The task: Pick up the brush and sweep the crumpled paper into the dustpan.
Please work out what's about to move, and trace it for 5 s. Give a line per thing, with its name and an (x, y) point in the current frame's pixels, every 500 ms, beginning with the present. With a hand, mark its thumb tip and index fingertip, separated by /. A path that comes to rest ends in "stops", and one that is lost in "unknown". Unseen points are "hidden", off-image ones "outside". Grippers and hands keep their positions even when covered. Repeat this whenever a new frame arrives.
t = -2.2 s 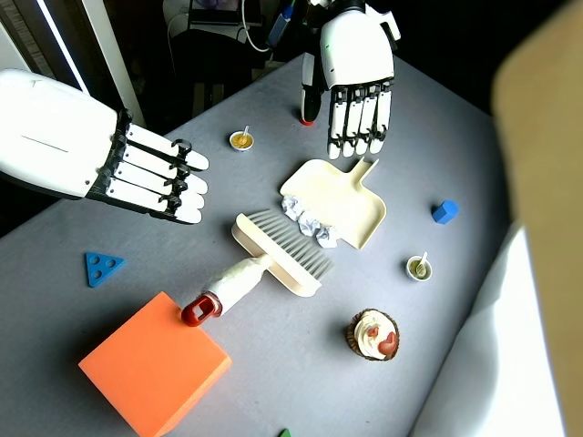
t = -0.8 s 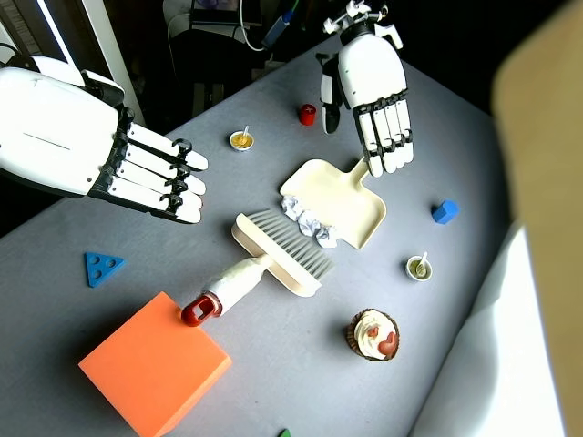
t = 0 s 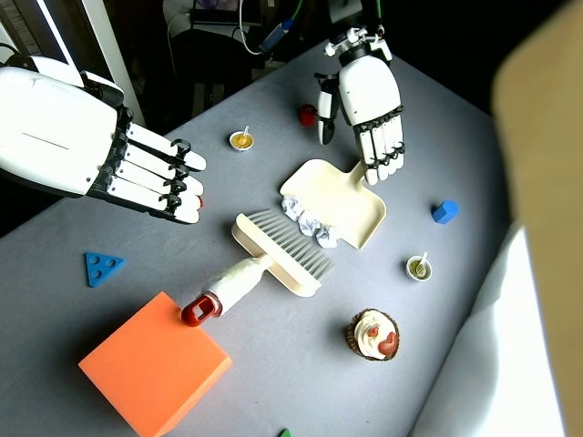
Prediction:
cream dustpan: (335, 201) (335, 201) (334, 202) (333, 202) (332, 203) (332, 203) (331, 202) (316, 183) (317, 181) (320, 182) (331, 187)
left robot hand: (113, 178)/(196, 218) (114, 178)/(198, 217) (114, 177)/(197, 216) (113, 176)/(196, 215) (113, 175)/(196, 214) (113, 175)/(197, 213) (114, 175)/(199, 212) (115, 175)/(200, 212) (117, 177)/(201, 214) (128, 184)/(215, 219) (155, 203)/(247, 229)
right robot hand: (325, 142)/(372, 183) (332, 150)/(378, 189) (335, 152)/(375, 191) (337, 154)/(373, 192) (340, 157)/(370, 193) (344, 159)/(369, 192) (350, 157)/(367, 189) (351, 156)/(359, 173) (352, 155)/(359, 173) (355, 155)/(363, 172) (365, 153)/(375, 171)

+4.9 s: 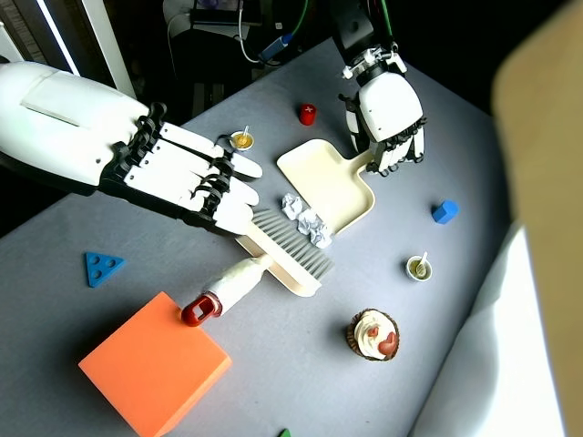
cream brush with red handle tip: (263, 262) (263, 262) (263, 262) (263, 262) (263, 262) (263, 262) (265, 263) (271, 264) (267, 265) (262, 262) (245, 268)
cream dustpan: (329, 186) (342, 190) (347, 192) (347, 190) (352, 194) (354, 196) (350, 194) (350, 197) (354, 200) (357, 201) (359, 202)
orange foam block: (155, 366) (155, 366) (155, 366) (155, 366) (155, 366) (155, 366) (155, 366) (155, 366) (154, 368) (151, 370) (144, 379)
left robot hand: (154, 199)/(247, 228) (159, 217)/(249, 232) (167, 231)/(254, 245) (185, 244)/(267, 270) (199, 271)/(272, 315) (209, 288)/(269, 336) (221, 310)/(276, 365) (235, 312)/(279, 362) (222, 310)/(235, 345) (208, 316)/(210, 341) (189, 333)/(192, 350)
right robot hand: (363, 153)/(373, 170) (376, 156)/(386, 172) (383, 159)/(392, 176) (384, 159)/(393, 175) (389, 158)/(399, 175) (390, 159)/(401, 175) (385, 160)/(397, 176) (384, 162)/(396, 177) (386, 162)/(399, 176) (389, 161)/(402, 176) (391, 161)/(404, 176)

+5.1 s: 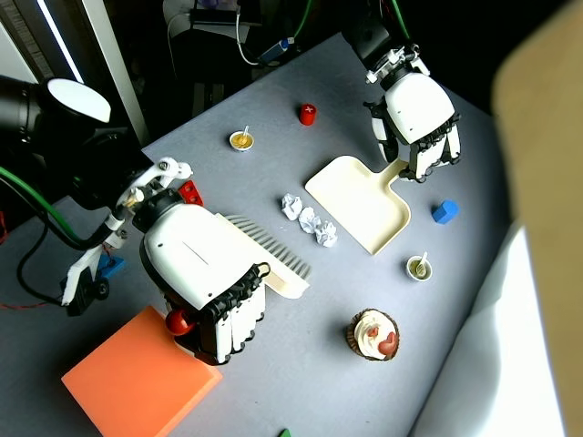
cream brush with red handle tip: (241, 269) (243, 257) (250, 243) (257, 235) (280, 218) (288, 218) (297, 218) (314, 213) (329, 211) (337, 207) (296, 219)
cream dustpan: (360, 202) (356, 201) (353, 201) (350, 199) (347, 193) (350, 198) (352, 201) stops
crumpled white paper ball: (326, 234) (326, 234) (326, 234) (326, 234) (326, 233) hidden hidden hidden hidden hidden (342, 228)
left robot hand: (186, 336)/(189, 351) (196, 328)/(188, 320) (212, 312)/(198, 293) (225, 300)/(215, 277) (258, 273)/(252, 251) (269, 275)/(263, 252) (283, 275)/(277, 250) (307, 267)/(302, 241) (323, 269)/(319, 242) (336, 266)/(330, 238) (281, 282)/(274, 256)

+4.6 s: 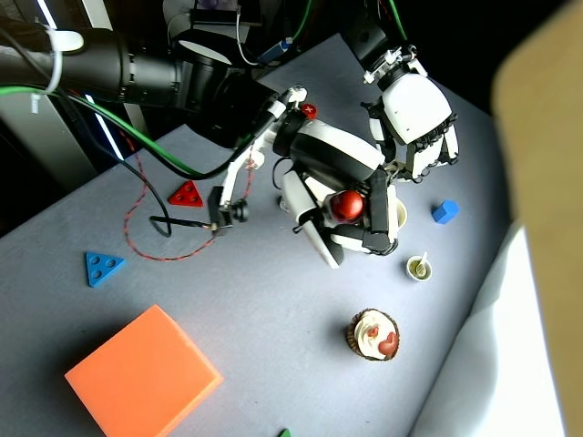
cream brush with red handle tip: (339, 206) (285, 222) (306, 197) (321, 199) (336, 202) (345, 197) (349, 193) (340, 200) (328, 211) (300, 236) (284, 250)
crumpled white paper ball: hidden (342, 228) (345, 228) hidden hidden hidden hidden hidden (384, 212) stops
left robot hand: (338, 265)/(332, 237) (267, 287)/(260, 260) (296, 250)/(291, 224) (317, 252)/(311, 227) (337, 254)/(331, 230) (346, 247)/(339, 224) (347, 243)/(340, 221) (335, 256)/(327, 235) (319, 271)/(311, 253) (284, 296)/(276, 292) (247, 324)/(242, 326)

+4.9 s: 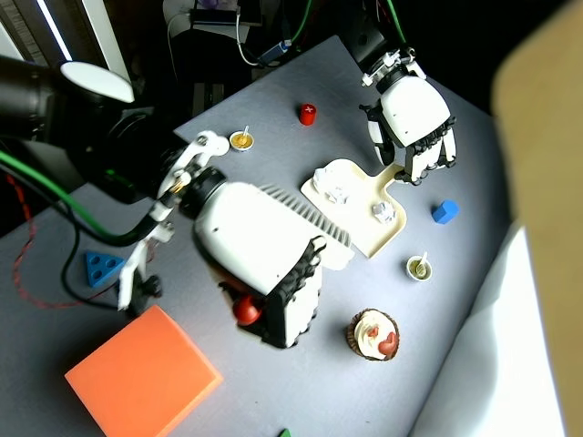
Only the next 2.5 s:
cream brush with red handle tip: (285, 249) (280, 254) (274, 259) (271, 279) (269, 291) (269, 291)
orange foam block: (144, 378) (144, 378) (144, 378) (144, 378) (144, 378) (115, 390)
left robot hand: (248, 325)/(240, 326) (245, 320)/(251, 328) (242, 314)/(262, 330) (227, 317)/(298, 362) (219, 311)/(320, 350) (159, 341)/(246, 393)
right robot hand: (386, 165)/(399, 178) (380, 168)/(408, 187) (374, 171)/(416, 196) (375, 172)/(415, 196) stops

